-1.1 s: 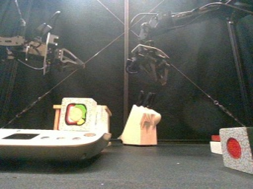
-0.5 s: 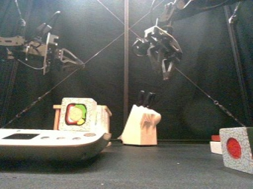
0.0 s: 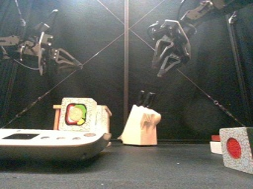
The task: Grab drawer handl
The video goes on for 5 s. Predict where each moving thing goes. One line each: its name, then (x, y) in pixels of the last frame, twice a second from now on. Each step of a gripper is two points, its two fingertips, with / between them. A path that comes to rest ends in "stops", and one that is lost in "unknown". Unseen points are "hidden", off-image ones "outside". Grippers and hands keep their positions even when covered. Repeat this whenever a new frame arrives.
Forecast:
robot's left gripper: (76, 64)/(78, 59) (76, 56)/(75, 49) (72, 71)/(74, 56) (67, 91)/(77, 72) (63, 104)/(78, 86) (63, 106)/(78, 88) (62, 108)/(78, 91) (62, 112)/(79, 95) (63, 118)/(81, 103) (63, 123)/(82, 108) (67, 124)/(81, 114)
robot's right gripper: (153, 62)/(160, 73) (153, 48)/(154, 57) (140, 50)/(140, 56) (116, 62)/(118, 67) (103, 81)/(106, 85) (100, 87)/(103, 91) (96, 86)/(99, 90) (94, 101)/(97, 103) (94, 103)/(97, 105) stops

